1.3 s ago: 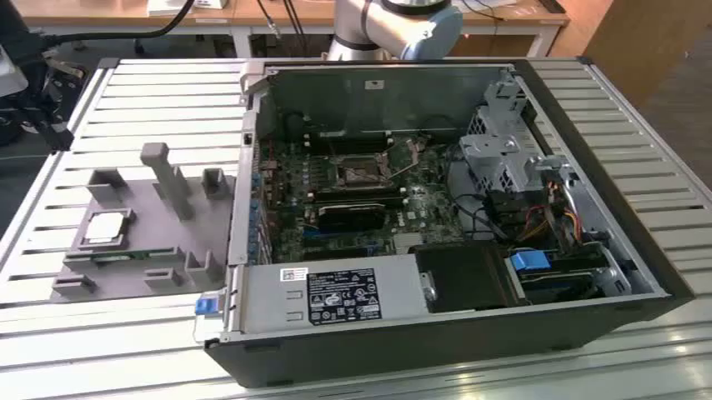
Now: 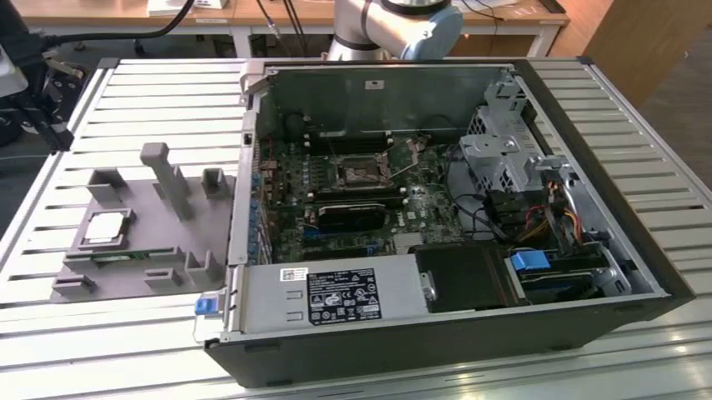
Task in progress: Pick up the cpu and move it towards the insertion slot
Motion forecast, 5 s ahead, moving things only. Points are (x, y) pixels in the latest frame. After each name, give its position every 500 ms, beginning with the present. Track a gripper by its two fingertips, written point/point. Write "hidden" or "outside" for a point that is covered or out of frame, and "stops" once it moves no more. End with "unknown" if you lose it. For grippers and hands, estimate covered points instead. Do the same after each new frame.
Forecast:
black two-finger gripper: (56, 150)/(65, 149) (56, 151)/(65, 150) (56, 152)/(65, 151) (56, 153)/(65, 152) (56, 154)/(65, 153) (56, 156)/(65, 155) (55, 159)/(64, 157) (55, 160)/(63, 159) stops

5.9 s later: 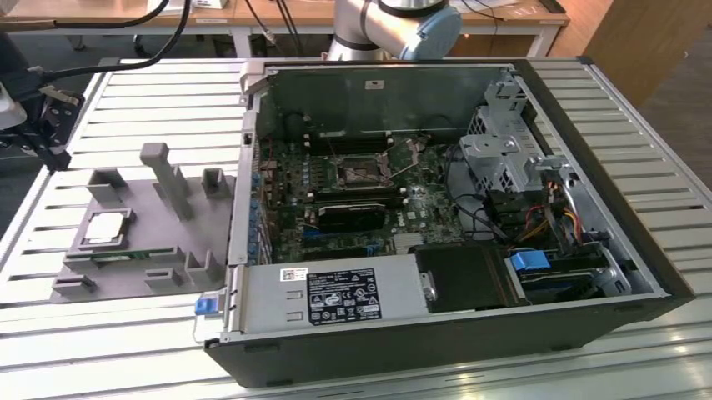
black two-finger gripper: (55, 171)/(63, 170) (59, 176)/(68, 175) (63, 181)/(72, 180) (66, 186)/(75, 185) (69, 191)/(78, 189) (72, 194)/(81, 193) (75, 198)/(84, 197) (78, 203)/(86, 201) (80, 206)/(89, 205) (83, 210)/(92, 209) (86, 214)/(95, 213)

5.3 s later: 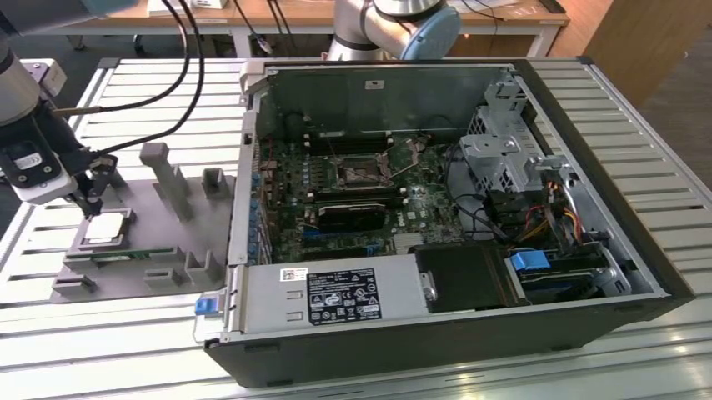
black two-finger gripper: (88, 217)/(97, 216) (89, 219)/(98, 218) (92, 223)/(100, 222) (93, 227)/(102, 226) (93, 227)/(102, 226) (89, 229)/(106, 226) (82, 230)/(112, 225) (78, 230)/(117, 225) (77, 231)/(119, 225) stops

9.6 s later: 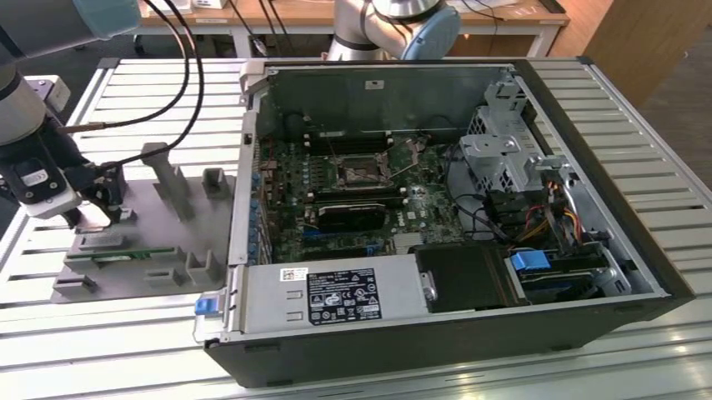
silver square CPU: (93, 216) (90, 211) (86, 207) (83, 203) (79, 199) (76, 196) (73, 192) (70, 190) (68, 188) stops
black two-finger gripper: (73, 227)/(115, 221) (69, 223)/(112, 218) (65, 220)/(109, 214) (61, 216)/(105, 210) (57, 212)/(102, 206) (54, 208)/(98, 202) (50, 205)/(96, 199) (47, 202)/(93, 197) (44, 199)/(91, 194) stops

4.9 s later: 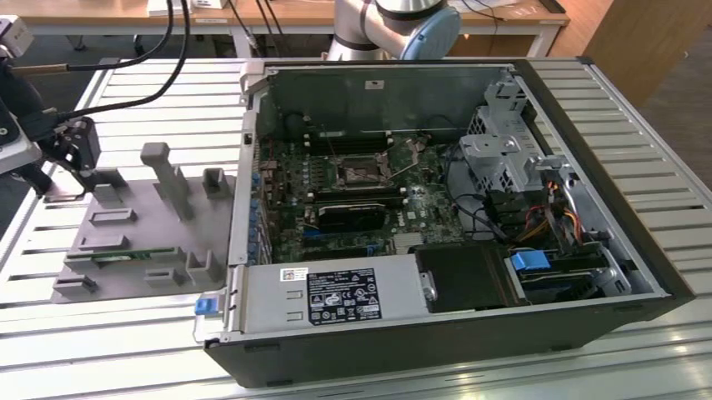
silver square CPU: (66, 184) (64, 183) (62, 181) (61, 179) (59, 177) (56, 174) (52, 170) (49, 166) (43, 160) (37, 154) (31, 148)
black two-finger gripper: (41, 196)/(89, 191) (39, 194)/(88, 189) (38, 192)/(87, 188) (36, 190)/(85, 186) (34, 188)/(83, 183) (31, 185)/(80, 180) (28, 181)/(77, 176) (24, 177)/(75, 172) (18, 171)/(69, 166) (12, 165)/(64, 161) (6, 159)/(59, 155)

